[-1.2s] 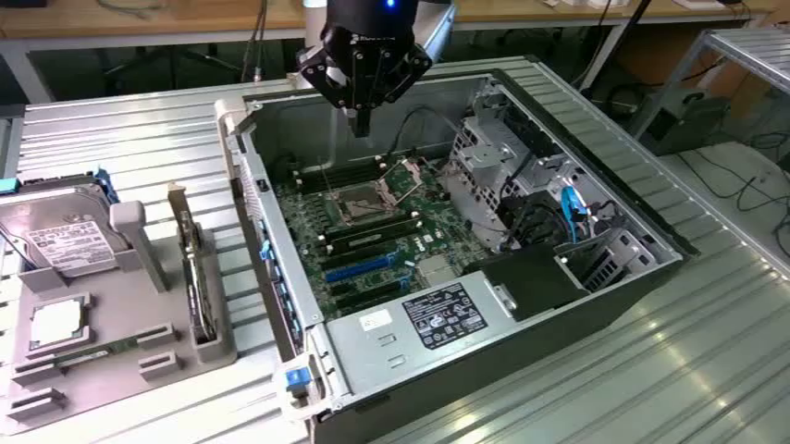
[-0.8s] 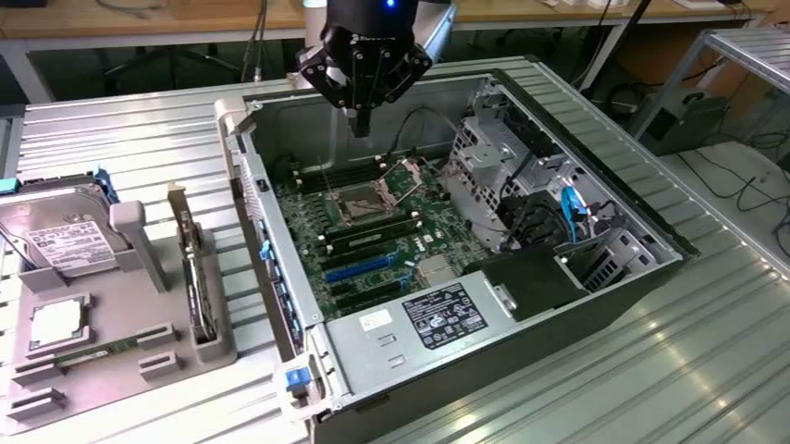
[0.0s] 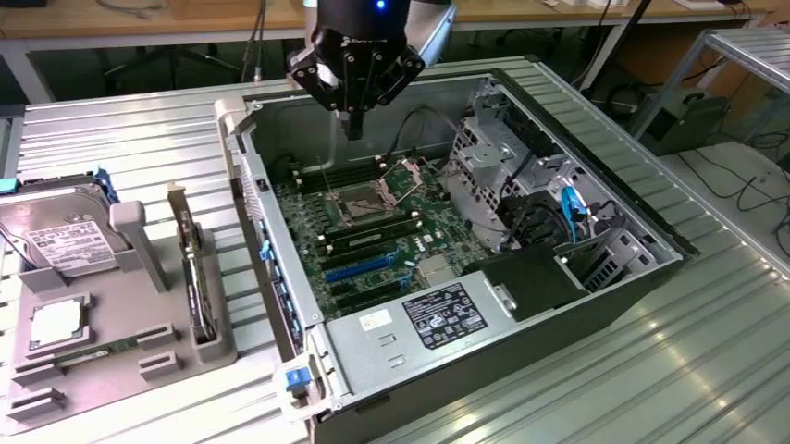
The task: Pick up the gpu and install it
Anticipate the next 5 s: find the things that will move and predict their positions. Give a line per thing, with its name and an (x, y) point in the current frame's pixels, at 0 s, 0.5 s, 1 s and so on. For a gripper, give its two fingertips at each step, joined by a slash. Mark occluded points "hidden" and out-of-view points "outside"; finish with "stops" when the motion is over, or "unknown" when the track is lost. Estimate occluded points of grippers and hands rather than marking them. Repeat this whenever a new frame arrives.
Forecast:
robot gripper: (351, 139)/(358, 139) (330, 149)/(338, 149) (310, 159)/(318, 159) (290, 170)/(299, 169) (268, 180)/(277, 178) (240, 190)/(249, 189) (215, 199)/(225, 198) (188, 208)/(198, 207) (179, 213)/(189, 212) stops

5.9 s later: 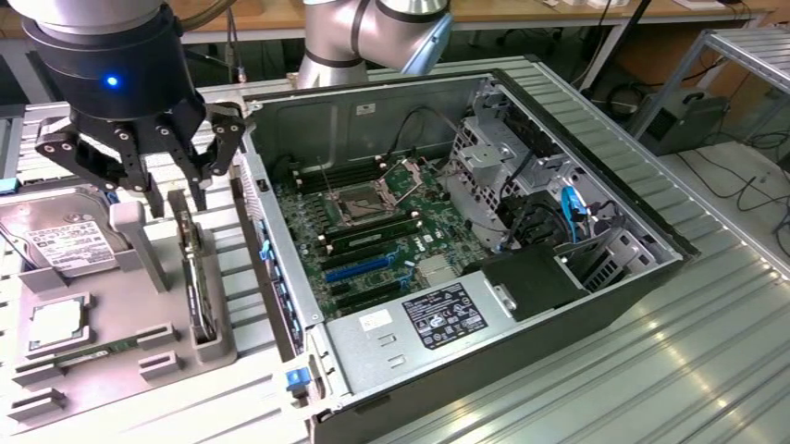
robot gripper: (158, 217)/(201, 210) (146, 226)/(191, 218) (141, 233)/(187, 226) (146, 240)/(192, 232) (152, 246)/(196, 239) (157, 253)/(200, 246) (159, 261)/(202, 253) (162, 268)/(205, 260) (164, 275)/(207, 266) (165, 281)/(208, 272) (166, 286)/(209, 277)

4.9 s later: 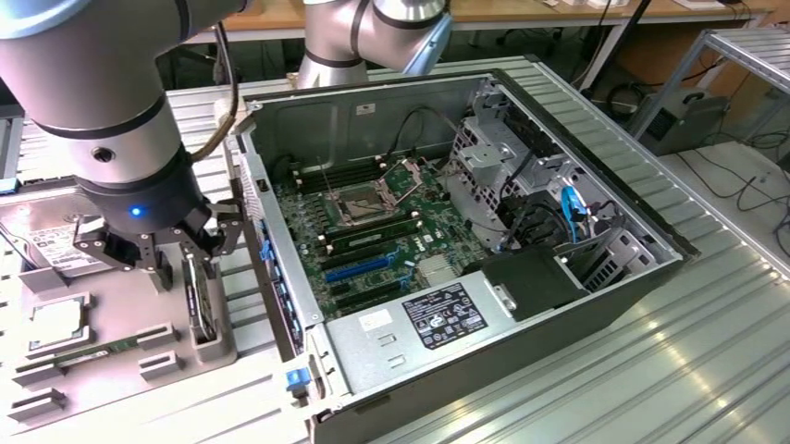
robot gripper: (165, 285)/(209, 276) (167, 288)/(209, 279) (168, 290)/(210, 282) (168, 291)/(210, 284) (170, 293)/(211, 286) (175, 293)/(207, 287) (179, 292)/(202, 289) stops

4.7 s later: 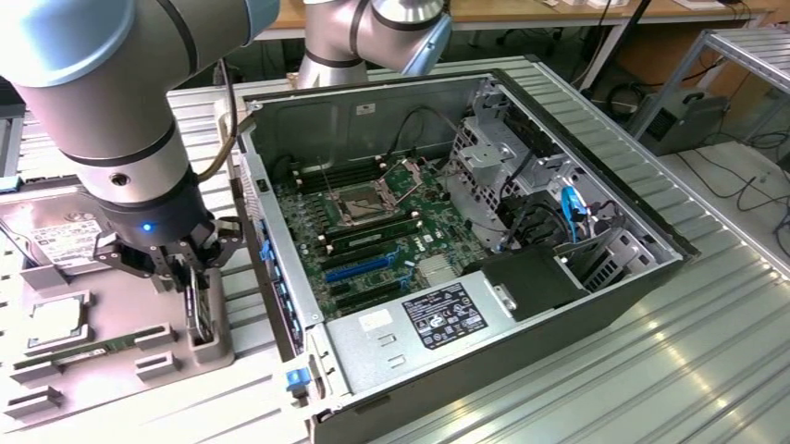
graphics card: (191, 271) (192, 271) (194, 271) (195, 270) (195, 268) (195, 265) (190, 254) (184, 243) (179, 230) (183, 216) (193, 201)
robot gripper: (181, 292)/(202, 289) (183, 292)/(203, 288) (184, 292)/(205, 287) (185, 291)/(206, 286) (185, 289)/(206, 284) (184, 285)/(206, 280) (178, 272)/(201, 267) (172, 258)/(196, 253) (167, 244)/(191, 240) (170, 229)/(196, 224) (179, 212)/(206, 206)

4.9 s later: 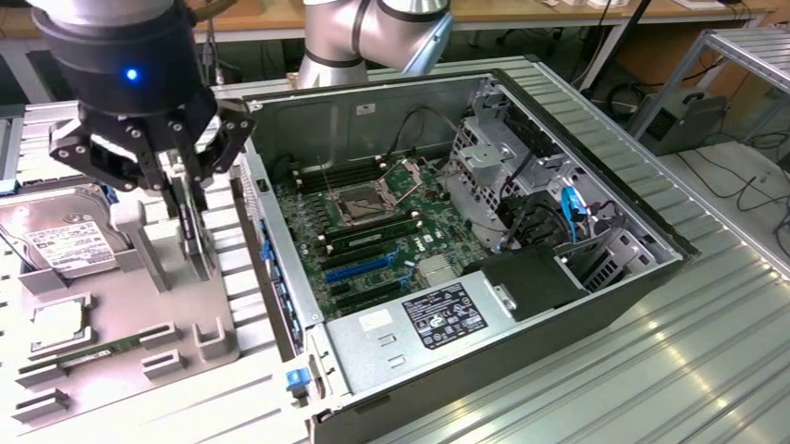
graphics card: (188, 205) (213, 186) (238, 169) (261, 162) (289, 158) (320, 156) (353, 157) (380, 159) (399, 161) (410, 163) (410, 163)
robot gripper: (174, 217)/(201, 211) (198, 193)/(225, 188) (222, 173)/(249, 168) (246, 168)/(272, 162) (273, 163)/(298, 157) (304, 159)/(327, 154) (338, 161)/(360, 156) (367, 164)/(386, 159) (388, 167)/(406, 162) (401, 169)/(417, 164) (401, 169)/(417, 164)

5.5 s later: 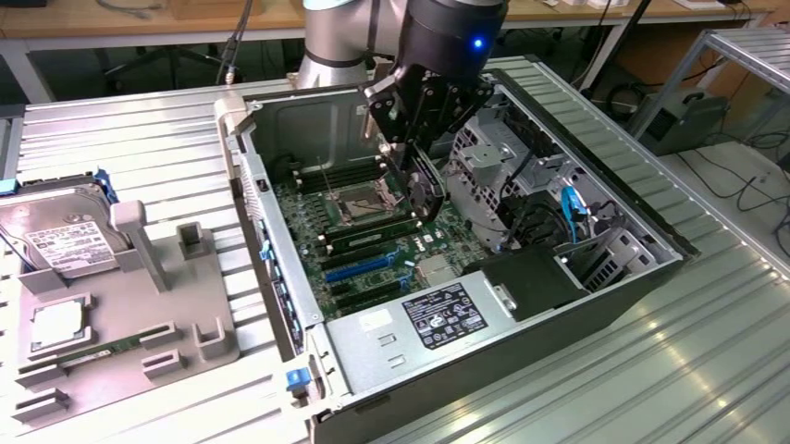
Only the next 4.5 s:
graphics card: (410, 163) (408, 163) (407, 163) (405, 163) (402, 163) (400, 163) (398, 163) stops
robot gripper: (401, 169)/(417, 164) (400, 170)/(416, 164) (400, 171)/(415, 164) (399, 171)/(413, 164) (398, 175)/(411, 166) (397, 178)/(409, 169) (396, 181)/(407, 171) (395, 183)/(405, 173) stops

